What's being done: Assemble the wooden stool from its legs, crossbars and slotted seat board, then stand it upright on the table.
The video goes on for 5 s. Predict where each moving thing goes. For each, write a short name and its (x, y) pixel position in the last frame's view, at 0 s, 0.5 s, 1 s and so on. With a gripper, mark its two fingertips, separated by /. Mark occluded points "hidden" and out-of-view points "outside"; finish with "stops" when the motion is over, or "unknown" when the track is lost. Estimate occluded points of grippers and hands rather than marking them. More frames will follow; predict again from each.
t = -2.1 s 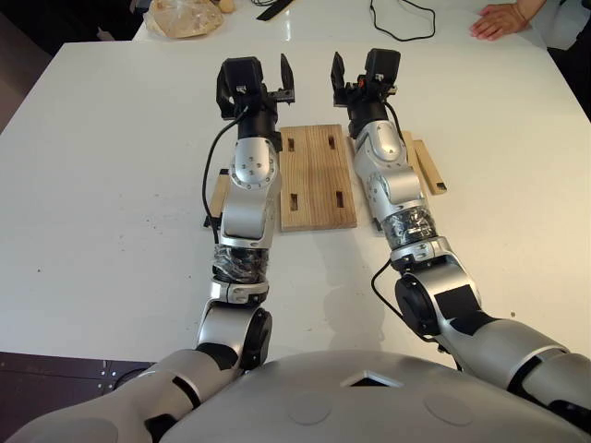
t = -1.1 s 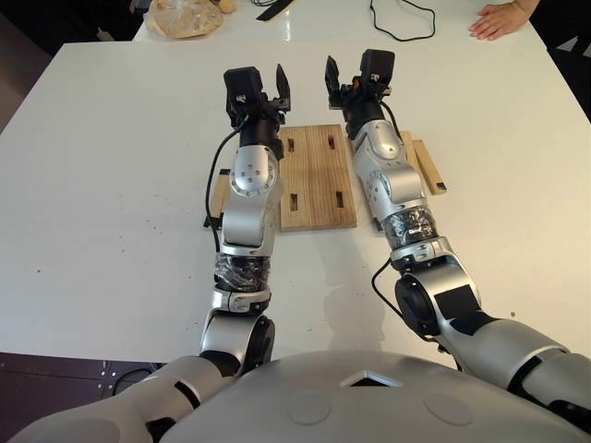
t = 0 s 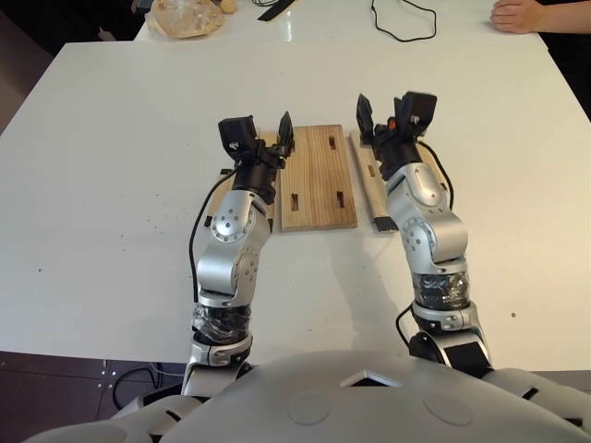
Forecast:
short wooden crossbar with two black ends: (219, 197) (219, 197) (219, 197) (219, 197) (218, 185) (215, 126) (212, 66) (234, 26) (296, 16) (327, 43) (333, 48)
left gripper: (236, 119)/(287, 111) (212, 140)/(259, 135) (180, 180)/(220, 181) (189, 192)/(226, 196) (192, 185)/(225, 188) (194, 139)/(223, 138) (195, 92)/(221, 88) (218, 57)/(241, 56) (275, 39)/(295, 50) (298, 70)/(315, 86) (302, 78)/(319, 94)
right gripper: (361, 93)/(416, 95) (351, 74)/(407, 75) (344, 35)/(401, 37) (338, 38)/(394, 40) (333, 34)/(389, 35) (332, 22)/(379, 28) (331, 10)/(370, 21) (345, 2)/(378, 12) (382, 0)/(412, 0) (369, 0)/(390, 0) (355, 1)/(371, 0)

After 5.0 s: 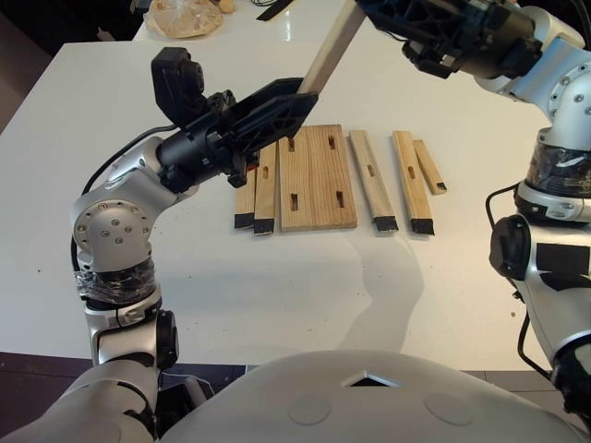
short wooden crossbar with two black ends: (333, 48) (342, 57) (374, 94) (406, 130) (438, 166) (431, 159) (418, 150) (409, 149) (416, 150) (421, 147) (420, 154)
slotted wooden leg with black tip: (413, 182) (413, 182) (413, 182) (413, 182) (413, 182) (404, 181) (398, 181) (398, 181) (408, 178) (408, 178) (405, 184)
left gripper: (302, 78)/(319, 94) (307, 88)/(322, 105) (278, 76)/(300, 85) (250, 64)/(278, 64) (222, 52)/(256, 43) (225, 48)/(258, 41) (232, 43)/(266, 37) (242, 37)/(276, 32) (240, 34)/(275, 29) (242, 30)/(277, 25) (241, 28)/(276, 22)
right gripper: (355, 1)/(371, 0) (350, 2)/(368, 0) (375, 56)/(388, 49) (400, 110)/(407, 97) (426, 163)/(426, 146) (420, 154)/(421, 138) (409, 142)/(412, 128) (401, 141)/(404, 126) (407, 144)/(410, 128) (412, 140)/(415, 126) (411, 148)/(414, 133)

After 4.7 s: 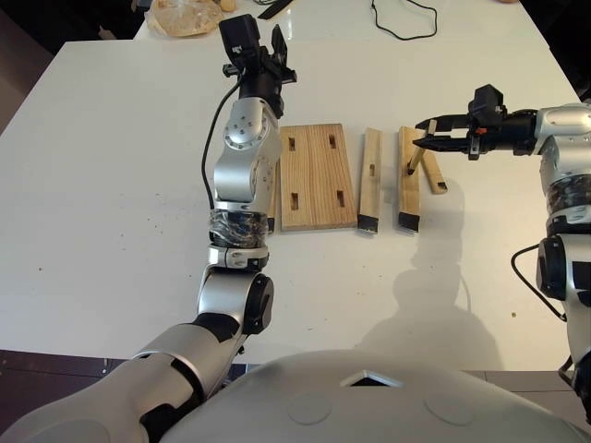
left gripper: (242, 30)/(277, 24) (240, 28)/(276, 21) (240, 28)/(276, 21) (242, 28)/(278, 21) (219, 34)/(255, 27) (220, 42)/(256, 35) (220, 54)/(255, 46) (215, 60)/(249, 51) (200, 58)/(233, 45) (199, 72)/(231, 59) (199, 74)/(232, 61)
right gripper: (412, 142)/(415, 126) (410, 152)/(413, 138) (412, 147)/(416, 132) (413, 162)/(428, 143) (423, 155)/(432, 129) (369, 106)/(385, 85) (372, 64)/(392, 39) (371, 78)/(391, 52) (361, 219)/(377, 198) (381, 207)/(397, 186) (402, 199)/(418, 179)

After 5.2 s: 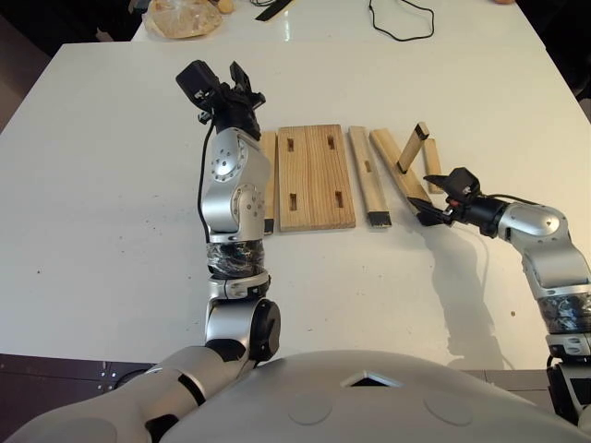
short wooden crossbar with two black ends: (413, 148) (420, 146) (423, 145) (414, 148) (406, 150) (409, 135) (425, 75) (450, 28) (437, 77) (429, 100) (422, 113)
slotted wooden leg with black tip: (404, 176) (404, 176) (404, 176) (401, 177) (398, 176) (390, 160) (366, 98) (366, 67) (342, 103) (338, 132) (334, 150)
left gripper: (200, 74)/(234, 61) (202, 77)/(235, 64) (201, 76)/(235, 63) (201, 76)/(235, 63) (201, 76)/(235, 63) (213, 62)/(243, 50) (264, 6)/(284, 0) (288, 10)/(316, 11) (328, 62)/(344, 66) (343, 98)/(355, 109) (348, 120)/(358, 135)
right gripper: (406, 197)/(423, 178) (392, 190)/(412, 177) (394, 187)/(416, 177) (391, 192)/(418, 180) (390, 195)/(419, 183) (388, 178)/(410, 172) (367, 126)/(385, 128) (380, 118)/(398, 108) (370, 168)/(382, 144) (371, 190)/(379, 162) (367, 202)/(374, 173)

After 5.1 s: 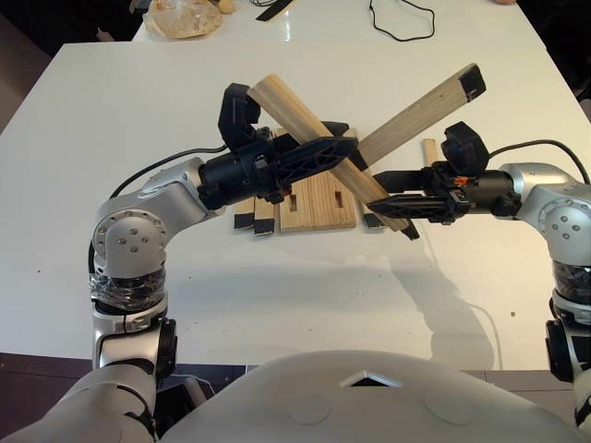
short wooden crossbar with two black ends: (420, 116) (386, 73) (359, 94) (333, 124) (306, 155) (312, 165) (323, 172) stops
slotted wooden leg with black tip: (332, 155) (316, 128) (295, 135) (273, 147) (250, 159) (257, 165) (268, 171) stops
left gripper: (349, 126)/(358, 142) (321, 94)/(332, 103) (302, 104)/(312, 118) (284, 122)/(292, 142) (267, 139)/(272, 166) (271, 152)/(277, 181) (279, 165)/(286, 194) (246, 168)/(268, 184) (198, 167)/(239, 164) (212, 181)/(247, 181) (212, 191)/(244, 193)
right gripper: (366, 205)/(373, 176) (367, 190)/(369, 155) (389, 134)/(401, 111) (413, 71)/(439, 64) (438, 8)/(477, 16) (414, 29)/(460, 34) (382, 62)/(434, 61) (391, 81)/(445, 81) (419, 91)/(470, 97) (415, 90)/(462, 91) (411, 90)/(456, 90)

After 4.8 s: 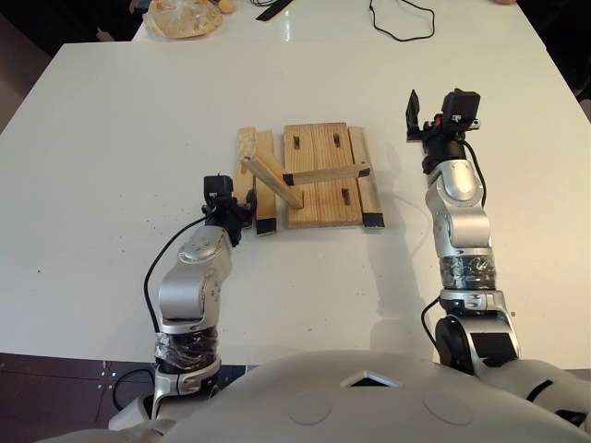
slotted wooden leg with black tip: (245, 176) (228, 177) (223, 175) (183, 39) (294, 4) (317, 7) (293, 6) (268, 3) (272, 5) (364, 7) (411, 40)
left gripper: (220, 188)/(252, 189) (204, 195)/(234, 197) (206, 198)/(230, 199) (169, 56)/(203, 46) (268, 8)/(316, 23) (275, 37)/(317, 67) (261, 17)/(305, 44) (244, 0)/(293, 14) (248, 0)/(294, 27) (294, 57)/(331, 106) (306, 110)/(332, 162)
right gripper: (413, 89)/(458, 89) (409, 92)/(453, 92) (407, 97)/(450, 96) (389, 21)/(425, 25) (401, 0)/(433, 0) (392, 0)/(424, 0) (419, 0)/(454, 0) (434, 0)/(471, 0) (445, 0)/(486, 0) (484, 0)/(522, 0) outside

